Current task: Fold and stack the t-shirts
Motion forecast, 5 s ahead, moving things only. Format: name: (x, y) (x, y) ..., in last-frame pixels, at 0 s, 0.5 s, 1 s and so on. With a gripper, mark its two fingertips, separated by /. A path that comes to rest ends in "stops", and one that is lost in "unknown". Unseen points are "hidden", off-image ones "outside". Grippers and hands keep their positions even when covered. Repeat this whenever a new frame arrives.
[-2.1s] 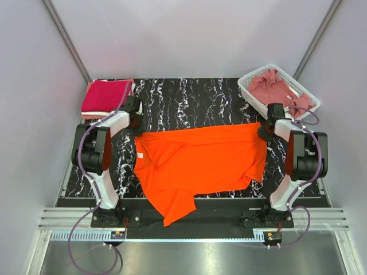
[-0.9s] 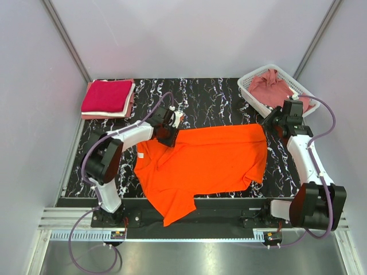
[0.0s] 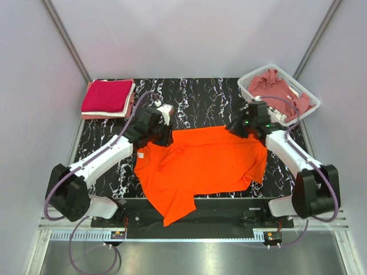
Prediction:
robot's left gripper: (168, 140)/(173, 141) (152, 155)/(159, 154) (160, 156)/(165, 156) (163, 161)/(169, 161) (165, 167)/(171, 168) (158, 162)/(164, 162) (156, 165)/(162, 165) (151, 161)/(158, 161) (139, 138)/(140, 138) (138, 144)/(138, 144) (135, 143)/(135, 143)
robot's right gripper: (226, 129)/(229, 131) (182, 143)/(184, 144) (179, 147)/(182, 149) (180, 149)/(183, 151) (184, 154)/(186, 155) (186, 154)/(189, 155) (184, 157)/(187, 158) (186, 156)/(186, 156) (188, 155)/(188, 155) (187, 153)/(190, 154) (158, 165)/(161, 164)

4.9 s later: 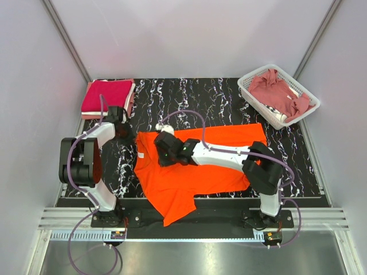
robot's left gripper: (135, 143)/(135, 143) (140, 144)/(140, 144) (140, 144)/(140, 144) (140, 144)/(140, 144) (139, 144)/(139, 144) (139, 144)/(139, 144) (138, 144)/(138, 144) (129, 127)/(129, 127) (140, 136)/(140, 136) (134, 137)/(134, 137) (136, 125)/(137, 125)
robot's right gripper: (160, 162)/(163, 161) (158, 169)/(161, 167) (160, 172)/(163, 170) (164, 171)/(164, 171) (167, 171)/(167, 171) (168, 174)/(168, 174) (168, 178)/(168, 178) (169, 179)/(169, 179) (168, 179)/(168, 179) (167, 180)/(169, 178) (184, 151)/(185, 151)

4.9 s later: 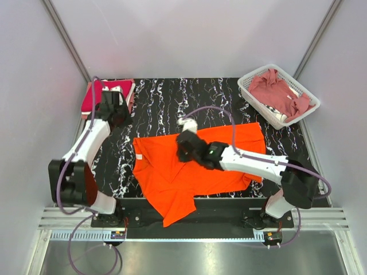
robot's left gripper: (132, 122)/(133, 122) (145, 149)/(145, 149) (145, 148)/(145, 148) (145, 148)/(145, 148) (144, 149)/(144, 149) (144, 148)/(144, 148) (144, 148)/(144, 148) (142, 139)/(143, 139) (138, 141)/(138, 141) (140, 127)/(140, 127) (140, 118)/(141, 118)
robot's right gripper: (177, 155)/(179, 154) (190, 159)/(192, 159) (188, 161)/(191, 161) (186, 160)/(189, 160) (190, 159)/(190, 159) (195, 160)/(195, 160) (195, 160)/(197, 160) (203, 138)/(205, 138) (215, 137)/(217, 137) (221, 137)/(222, 137) (223, 138)/(224, 138)

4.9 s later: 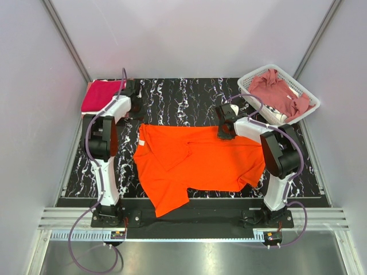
orange t-shirt: (194, 160) (194, 160) (194, 160) (192, 157) (191, 153) stops
robot's left gripper: (141, 119)/(141, 119) (159, 118)/(159, 118) (161, 132)/(161, 132) (155, 123)/(155, 123) (158, 111)/(158, 111) (162, 147)/(163, 148) (163, 153)/(165, 154) (165, 170)/(167, 171) (167, 179)/(171, 181) (164, 181)/(168, 184) (162, 181)/(166, 184)
robot's right gripper: (222, 138)/(224, 138) (223, 139)/(225, 139) (224, 134)/(225, 134) (219, 128)/(220, 128) (222, 118)/(225, 119) (243, 169)/(246, 173) (246, 177)/(248, 181) (248, 173)/(250, 179) (248, 173)/(250, 179) (247, 173)/(248, 179) (249, 176)/(249, 176)

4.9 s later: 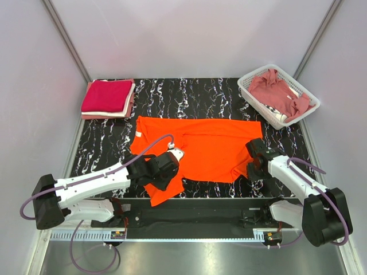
orange t-shirt: (191, 152) (191, 152) (191, 152) (191, 152) (191, 152) (191, 151) (193, 150) (194, 146) (196, 143) (197, 141) (197, 140)
robot's left gripper: (163, 182)/(167, 184) (163, 180)/(168, 183) (167, 188)/(171, 192) (170, 192)/(174, 196) (170, 196)/(171, 196) (169, 191)/(169, 191) (165, 174)/(165, 174) (158, 155)/(158, 155) (156, 144)/(156, 144) (158, 132)/(158, 132) (158, 130)/(158, 130)
robot's right gripper: (248, 175)/(249, 177) (254, 170)/(254, 170) (259, 164)/(259, 164) (259, 162)/(259, 162) (259, 162)/(259, 162) (260, 163)/(260, 163) (259, 158)/(259, 158) (261, 153)/(261, 153) (263, 147)/(263, 147) (263, 147)/(263, 147) (262, 142)/(262, 142)

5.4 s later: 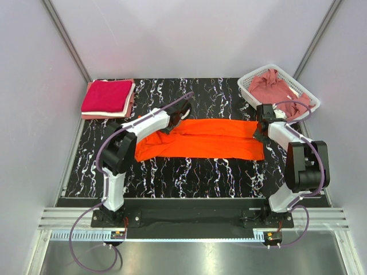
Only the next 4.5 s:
robot's left gripper: (158, 128)/(158, 128) (157, 128)/(157, 128) (157, 127)/(157, 127) (157, 126)/(159, 128) (153, 122)/(158, 125) (138, 147)/(144, 146) (138, 148)/(145, 146) (137, 139)/(144, 137) (140, 138)/(147, 137) (141, 138)/(148, 137)
robot's right gripper: (260, 141)/(260, 141) (260, 139)/(260, 139) (260, 140)/(260, 140) (259, 139)/(260, 139) (252, 128)/(255, 130) (187, 124)/(193, 124) (169, 127)/(175, 128) (162, 136)/(168, 137) (162, 135)/(168, 136) (160, 137)/(163, 138)

